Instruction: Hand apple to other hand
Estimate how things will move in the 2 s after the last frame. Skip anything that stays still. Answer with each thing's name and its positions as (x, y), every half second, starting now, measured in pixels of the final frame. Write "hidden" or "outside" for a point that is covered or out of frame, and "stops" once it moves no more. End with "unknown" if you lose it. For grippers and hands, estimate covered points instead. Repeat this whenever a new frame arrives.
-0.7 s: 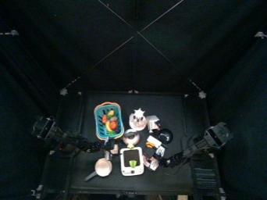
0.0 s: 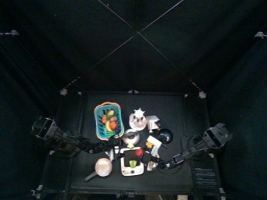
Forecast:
red apple: (139, 152) (137, 148) (136, 148) stops
robot's left gripper: (122, 150) (125, 150) (131, 148) (132, 146) (133, 146)
robot's right gripper: (144, 155) (140, 151) (138, 150) stops

